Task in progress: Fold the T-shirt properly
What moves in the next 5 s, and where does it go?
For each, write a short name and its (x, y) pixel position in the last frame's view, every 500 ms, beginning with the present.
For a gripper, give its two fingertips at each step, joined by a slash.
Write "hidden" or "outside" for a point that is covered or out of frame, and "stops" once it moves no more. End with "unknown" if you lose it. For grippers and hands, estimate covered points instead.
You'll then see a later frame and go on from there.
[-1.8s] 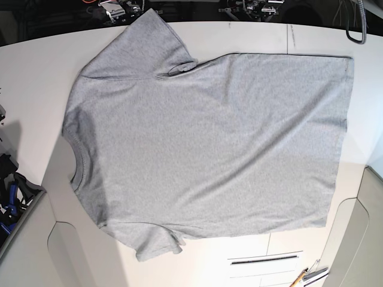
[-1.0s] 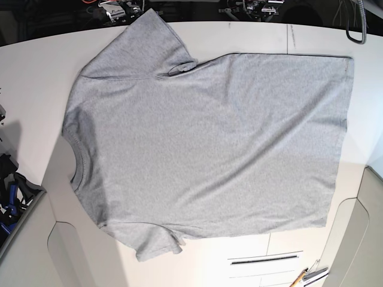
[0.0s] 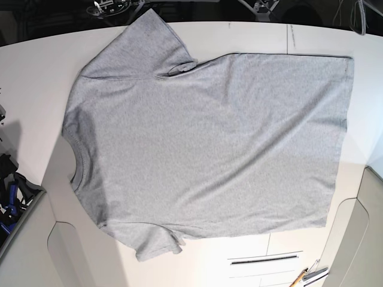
robot's left gripper: (243, 5)/(243, 5) outside outside (336, 18)/(335, 18) (333, 42)/(332, 42) (335, 45)/(330, 45) (334, 52)/(329, 51) (334, 53)/(330, 53) (334, 53)/(330, 53) (338, 66)/(329, 64) (346, 74)/(338, 76)
robot's right gripper: (127, 14)/(127, 14) outside outside (67, 52)/(67, 52) (53, 94)/(40, 88) (68, 81)/(49, 72) (78, 76)/(64, 66) (86, 78)/(73, 68) (92, 73)/(86, 69) (90, 70)/(90, 69) (90, 70)/(90, 69)

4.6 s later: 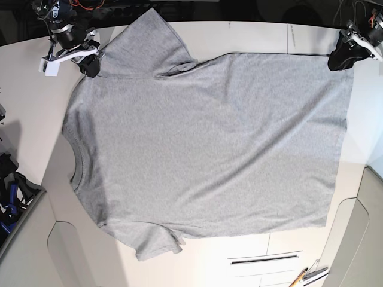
grey T-shirt: (200, 141) (203, 140) (206, 138) (208, 137) (208, 137) (208, 137) (206, 130) (203, 125) (204, 140) (204, 151) (204, 152)
robot's left gripper: (338, 70)/(329, 68) (353, 76)/(345, 79) (378, 75)/(371, 80) (371, 61)/(365, 66) (346, 61)/(341, 65) (341, 60)/(340, 60) (351, 57)/(350, 58) (361, 73)/(361, 73) (353, 108)/(352, 108) (358, 121)/(356, 121) (360, 120)/(355, 121)
robot's right gripper: (90, 70)/(90, 69) (90, 70)/(90, 69) (90, 70)/(90, 69) (90, 70)/(90, 69) (90, 69)/(90, 69) (91, 67)/(91, 67) (76, 60)/(75, 60) (69, 64)/(68, 63) (91, 108)/(91, 107) (85, 135)/(84, 135) (86, 132)/(84, 131)

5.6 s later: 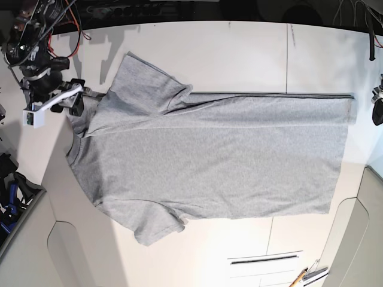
grey T-shirt: (203, 151) (203, 151) (204, 151) (204, 154) (205, 157) (205, 158) (205, 158) (205, 153) (204, 130) (200, 111) (198, 106)
robot's left gripper: (381, 123)/(373, 125) outside outside outside outside outside/(378, 129) (338, 129)/(338, 129) (328, 108)/(328, 108) (338, 72)/(338, 71) (329, 46)/(328, 46) (368, 79)/(366, 79)
robot's right gripper: (74, 110)/(58, 106) (116, 66)/(101, 64) (153, 60)/(139, 59) (153, 85)/(152, 85) (150, 179)/(146, 180) (134, 164)/(134, 164) (83, 141)/(83, 141) (88, 113)/(88, 113) (72, 76)/(72, 76) (64, 61)/(64, 61) (46, 94)/(45, 94)

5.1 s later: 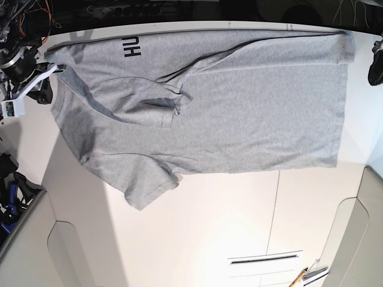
grey T-shirt: (197, 105) (197, 105) (198, 105) (198, 105) (198, 105) (198, 105) (198, 105) (197, 98) (195, 85) (191, 78) (189, 78)
robot's left gripper: (373, 84)/(368, 83) (376, 98)/(370, 97) (376, 99)/(369, 98) (376, 102)/(370, 101) (356, 148)/(346, 148) (330, 169)/(317, 173) (323, 168)/(323, 168) (336, 166)/(335, 166) (355, 123)/(355, 123) (348, 94)/(347, 94) (351, 97)/(344, 98)
robot's right gripper: (40, 105)/(38, 105) (37, 154)/(20, 152) (100, 164)/(85, 163) (105, 161)/(104, 161) (105, 162)/(103, 162) (105, 161)/(104, 161) (105, 162)/(104, 162) (102, 181)/(101, 181) (71, 130)/(69, 131) (60, 117)/(59, 118) (64, 113)/(51, 113)

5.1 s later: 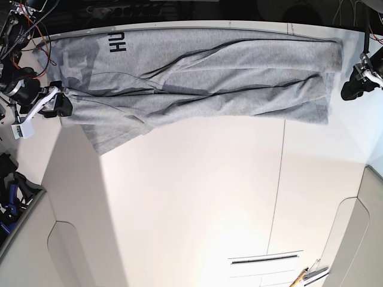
grey T-shirt: (189, 78) (189, 78) (189, 78) (189, 78) (190, 75) (191, 74) (191, 74) (191, 74) (190, 73) (188, 73) (172, 75)
robot's left gripper: (350, 97)/(343, 98) (350, 100)/(343, 100) (350, 100)/(344, 101) (350, 100)/(344, 101) (351, 100)/(344, 101) (351, 100)/(344, 101) (352, 95)/(341, 95) (350, 83)/(341, 87) (322, 81)/(314, 84) (318, 86)/(317, 87) (288, 105)/(287, 105)
robot's right gripper: (64, 114)/(51, 114) (51, 156)/(38, 157) (97, 148)/(81, 149) (101, 148)/(101, 148) (124, 114)/(123, 114) (134, 63)/(131, 65) (117, 82)/(100, 90) (71, 103)/(55, 105) (76, 100)/(61, 100) stops

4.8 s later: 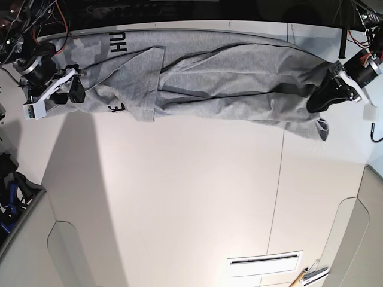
grey T-shirt: (184, 76) (149, 74) (142, 72) (143, 72) (143, 72) (143, 72) (144, 72) (154, 72) (169, 76) (199, 75) (232, 73)
robot's left gripper: (307, 108)/(306, 107) (214, 88)/(213, 87) (172, 80)/(166, 70) (174, 89)/(165, 77) (174, 88)/(165, 76) (175, 95)/(166, 83) (176, 95)/(166, 82) (266, 121)/(265, 121) (297, 82)/(297, 82) (296, 79)/(296, 79) (294, 73)/(293, 73)
robot's right gripper: (76, 100)/(61, 101) (76, 100)/(62, 101) (76, 100)/(61, 101) (60, 100)/(45, 99) (20, 97)/(5, 93) (44, 85)/(37, 77) (69, 84)/(62, 79) (74, 84)/(73, 83) (97, 111)/(95, 111) (192, 101)/(191, 102) (237, 93)/(236, 95)

